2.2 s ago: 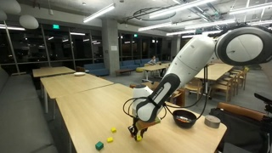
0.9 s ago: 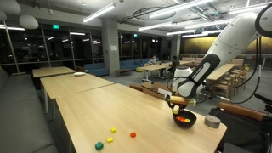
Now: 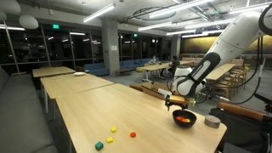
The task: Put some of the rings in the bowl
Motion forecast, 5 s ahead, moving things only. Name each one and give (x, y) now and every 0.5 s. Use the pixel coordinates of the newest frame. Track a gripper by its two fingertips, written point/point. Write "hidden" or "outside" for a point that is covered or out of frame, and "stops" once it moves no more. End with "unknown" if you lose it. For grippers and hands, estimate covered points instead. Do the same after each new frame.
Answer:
gripper: (181, 112)/(169, 110) (165, 112)/(154, 112) (153, 115)/(142, 117) (145, 119)/(135, 123) (141, 126)/(130, 132) (138, 129)/(128, 134) (138, 131)/(128, 136) (138, 133)/(128, 139) (139, 133)/(128, 138) (139, 131)/(129, 137) (138, 133)/(131, 136)

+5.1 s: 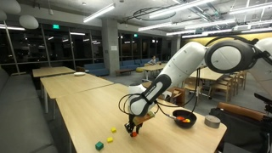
red-orange ring: (134, 134) (136, 131) (149, 122) (164, 116) (174, 115) (179, 118) (183, 120) stops
gripper: (137, 133)/(132, 136) (139, 131)/(134, 133) (151, 122)/(147, 123) (168, 117)/(163, 118) (178, 113)/(172, 112) (186, 113)/(180, 112) (190, 116)/(180, 114) (189, 115)/(176, 114) (193, 108)/(181, 111) (199, 103)/(190, 108) (201, 102)/(195, 108)

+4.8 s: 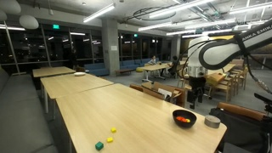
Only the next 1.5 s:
gripper: (200, 102)/(193, 108) (203, 102)/(198, 109) (204, 103)/(200, 109) (208, 105)/(203, 111)

